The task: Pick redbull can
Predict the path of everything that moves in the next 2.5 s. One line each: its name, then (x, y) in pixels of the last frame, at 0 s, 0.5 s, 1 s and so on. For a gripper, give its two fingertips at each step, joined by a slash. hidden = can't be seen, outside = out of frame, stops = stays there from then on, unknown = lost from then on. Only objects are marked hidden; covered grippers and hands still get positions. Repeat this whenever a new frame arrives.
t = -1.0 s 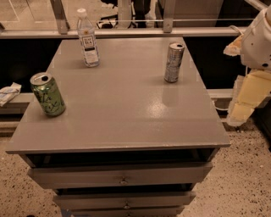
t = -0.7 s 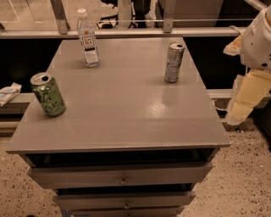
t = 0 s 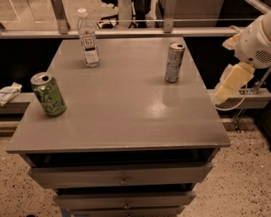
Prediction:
robot gripper: (215, 101)/(224, 45) (200, 89)/(217, 43) (184, 81)/(204, 43) (169, 77)/(191, 44) (164, 70)/(179, 47) (161, 64)/(171, 50)

